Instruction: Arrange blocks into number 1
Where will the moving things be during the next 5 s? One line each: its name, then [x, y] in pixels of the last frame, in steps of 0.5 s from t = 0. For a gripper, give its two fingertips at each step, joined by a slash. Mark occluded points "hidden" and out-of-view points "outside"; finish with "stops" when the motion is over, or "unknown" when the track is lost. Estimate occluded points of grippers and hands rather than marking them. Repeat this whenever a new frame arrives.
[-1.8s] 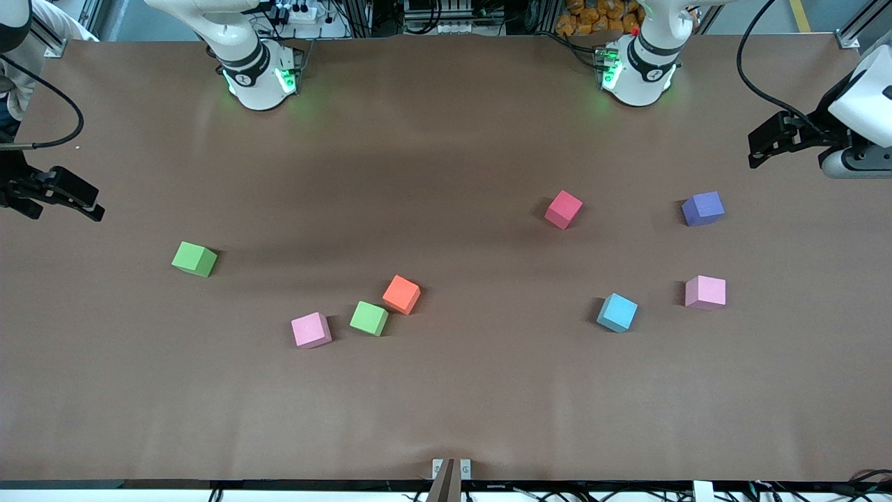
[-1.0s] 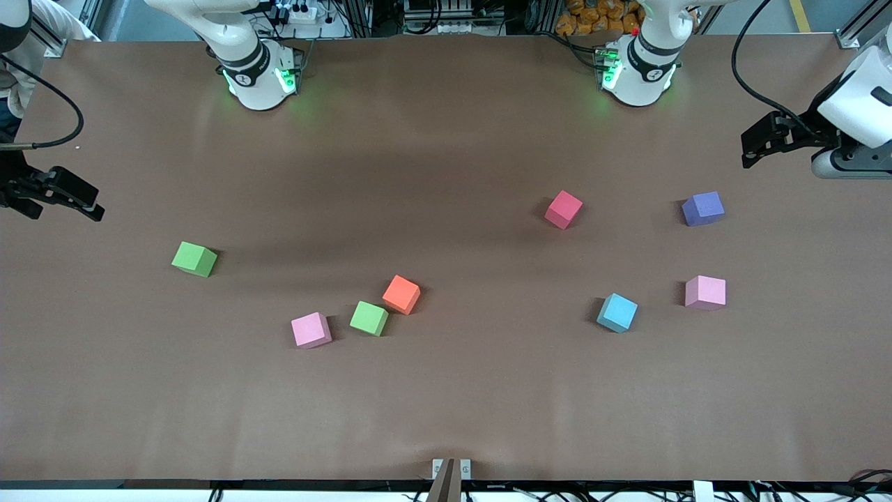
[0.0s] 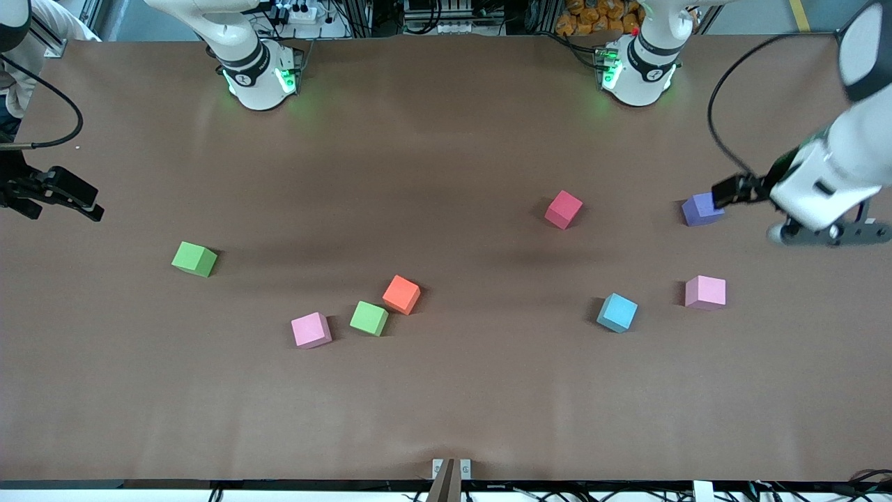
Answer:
robot's left gripper: [716, 206]/[772, 205] [669, 269]/[718, 265] [624, 288]/[668, 298] [611, 306]/[650, 323] [602, 311]/[638, 329] [599, 305]/[634, 321] [602, 307]/[625, 315] [576, 306]/[599, 308] [529, 263]/[552, 262] [472, 203]/[494, 200] [438, 162]/[458, 158]
robot's right gripper: [42, 214]/[100, 216] [48, 217]/[105, 218] [73, 237]/[128, 237] [94, 266]/[147, 265] [133, 311]/[183, 309] [166, 319]/[214, 314] [234, 334]/[277, 328] [247, 333]/[288, 328] [266, 331]/[305, 327] [274, 336]/[313, 332] [286, 341]/[324, 336]

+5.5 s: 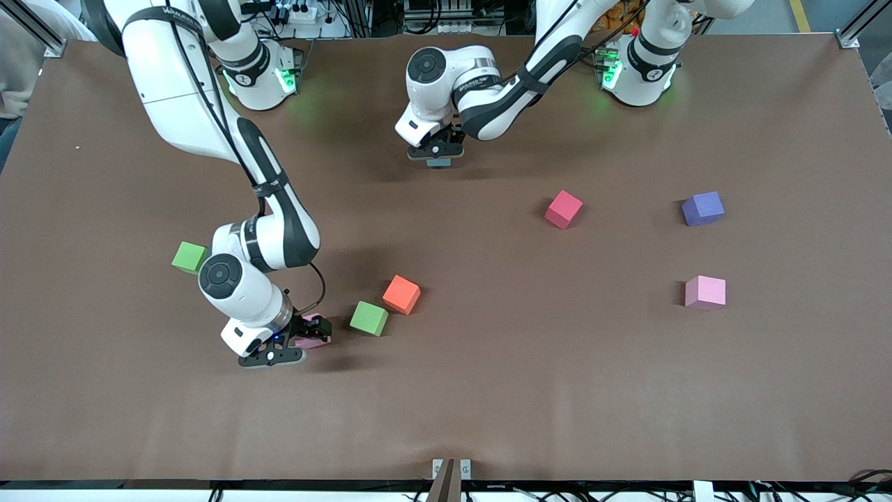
pink block: [311, 330] [311, 330] [312, 331] [309, 334] [322, 316] [348, 279] [405, 224] [421, 207] [436, 189] [440, 177] [441, 173]
robot's left gripper: [427, 149]/[447, 147] [428, 146]/[447, 146] [423, 146]/[452, 145] [421, 147]/[454, 146] [437, 170]/[473, 162] [526, 243]/[563, 228] [620, 267]/[660, 257] [699, 273]/[741, 270] [701, 291]/[742, 293] [692, 293]/[731, 297] [687, 291]/[726, 294]
robot's right gripper: [286, 343]/[324, 338] [291, 342]/[325, 338] [300, 338]/[327, 334] [299, 340]/[324, 337] [284, 340]/[311, 339] [336, 279]/[364, 280] [395, 226]/[421, 226] [418, 204]/[443, 203] [426, 192]/[450, 191] [429, 178]/[452, 178] [431, 177]/[454, 177]

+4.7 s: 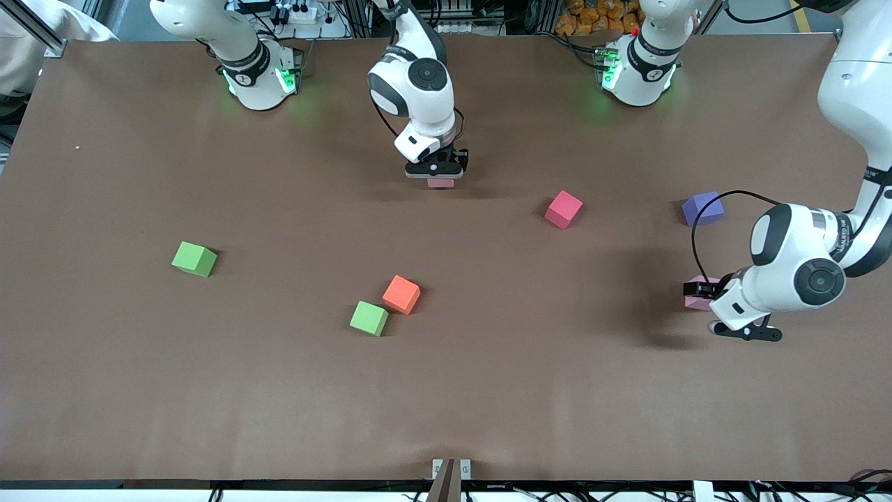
pink block: [705, 291] [705, 291] [705, 292] [700, 290] [666, 267] [632, 244] [601, 223] hidden [457, 131] [445, 116] [437, 108]
robot's left gripper: [690, 293]/[729, 297] [686, 290]/[724, 294] [693, 290]/[718, 292] [692, 292]/[716, 293] [683, 288]/[708, 289] [647, 269]/[672, 269] [579, 220]/[605, 217] [506, 178]/[530, 173] [460, 145]/[483, 141] [436, 111]/[458, 108] [427, 104]/[447, 101]
robot's right gripper: [429, 176]/[452, 176] [431, 177]/[454, 177] [431, 175]/[454, 175] [430, 172]/[455, 171] [428, 172]/[461, 171] [395, 185]/[432, 187] [293, 233]/[332, 238] [216, 266]/[255, 275] [210, 278]/[248, 287] [216, 287]/[254, 296] [231, 305]/[269, 314]

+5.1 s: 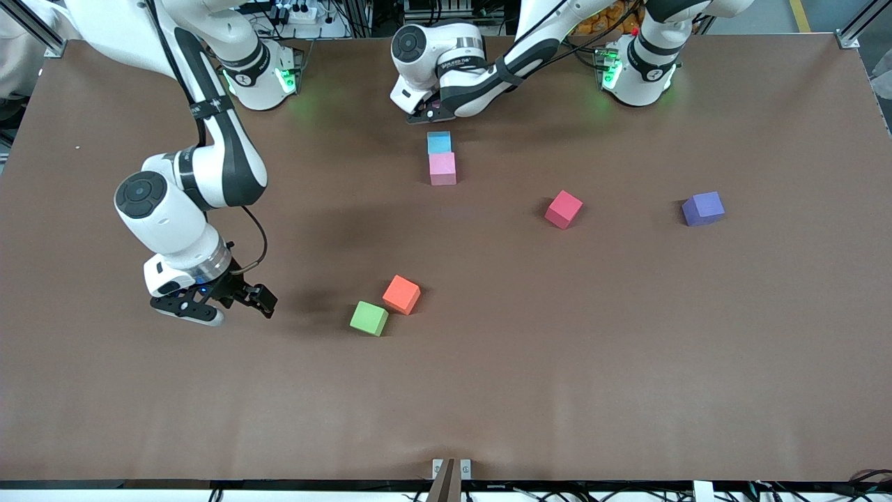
pink block: [436, 107] [436, 117] [438, 123] [438, 127] [436, 128] [436, 128] [436, 128] [436, 128] [436, 128] hidden hidden
robot's left gripper: [426, 104]/[447, 101] [426, 116]/[446, 112] [427, 121]/[448, 117] [429, 127]/[449, 123] [426, 128]/[447, 125] [426, 129]/[446, 125] [421, 132]/[450, 128] [419, 132]/[451, 126] [418, 121]/[451, 115] [427, 145]/[462, 133] [478, 199]/[511, 180]
robot's right gripper: [231, 305]/[268, 314] [229, 306]/[267, 316] [227, 311]/[265, 320] [227, 314]/[265, 324] [236, 320]/[274, 331] [246, 323]/[282, 333] [251, 326]/[288, 336] [253, 326]/[289, 336] [296, 318]/[331, 332] [333, 316]/[367, 330] [353, 316]/[386, 330]

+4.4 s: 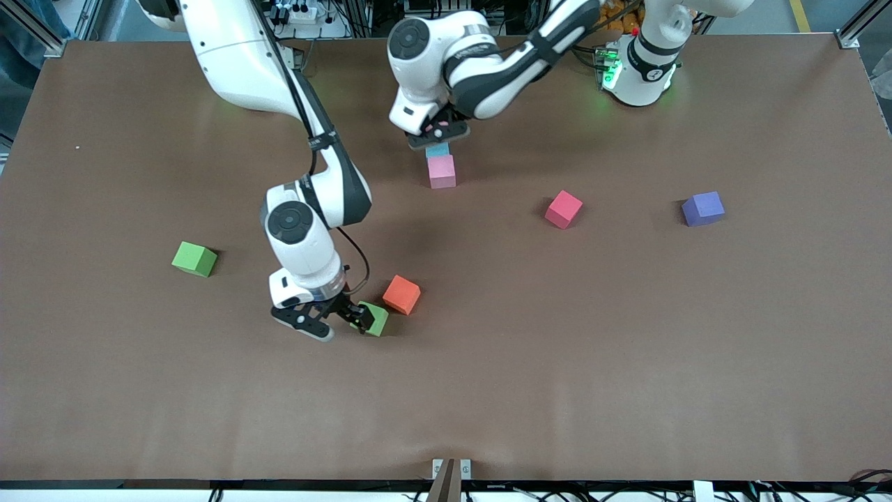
robot's left gripper: [421, 135]/[456, 125] [466, 188]/[499, 171] [511, 222]/[543, 200] [531, 228]/[560, 205] [549, 221]/[576, 197] [551, 226]/[573, 198] [552, 218]/[572, 191] [551, 218]/[570, 191] [556, 224]/[575, 197] [552, 223]/[572, 197] [555, 223]/[569, 207]
robot's right gripper: [327, 316]/[361, 330] [353, 316]/[386, 330] [348, 318]/[380, 332] [353, 324]/[375, 333] [356, 313]/[380, 320] [412, 258]/[436, 258] [429, 237]/[451, 236] [431, 218]/[452, 216] [428, 213]/[449, 211] [431, 208]/[452, 206] [433, 203]/[454, 201]

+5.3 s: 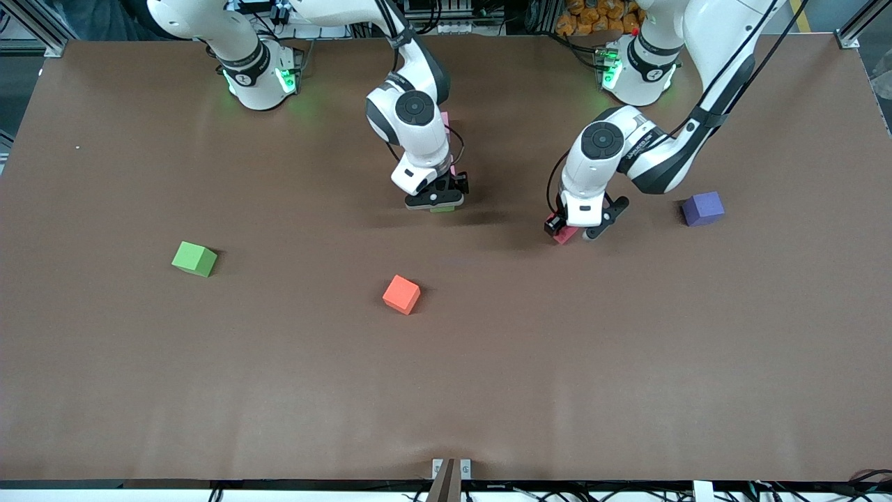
red block: [564, 226] [549, 245] [522, 242] [486, 236] [469, 232] [458, 228] [447, 225] [443, 222] stops
robot's left gripper: [553, 234]/[569, 219] [536, 251]/[553, 237] [507, 243]/[529, 235] [465, 238]/[488, 232] [446, 237]/[469, 233] [437, 232]/[459, 229] [432, 227]/[455, 224] [429, 222]/[451, 220] [429, 221]/[450, 218] [420, 218]/[454, 215] [425, 219]/[461, 214]
robot's right gripper: [428, 203]/[456, 199] [418, 207]/[454, 204] [334, 239]/[370, 244] [247, 269]/[283, 273] [188, 274]/[234, 276] [119, 266]/[171, 268] [57, 231]/[117, 230] [33, 217]/[94, 219] stops

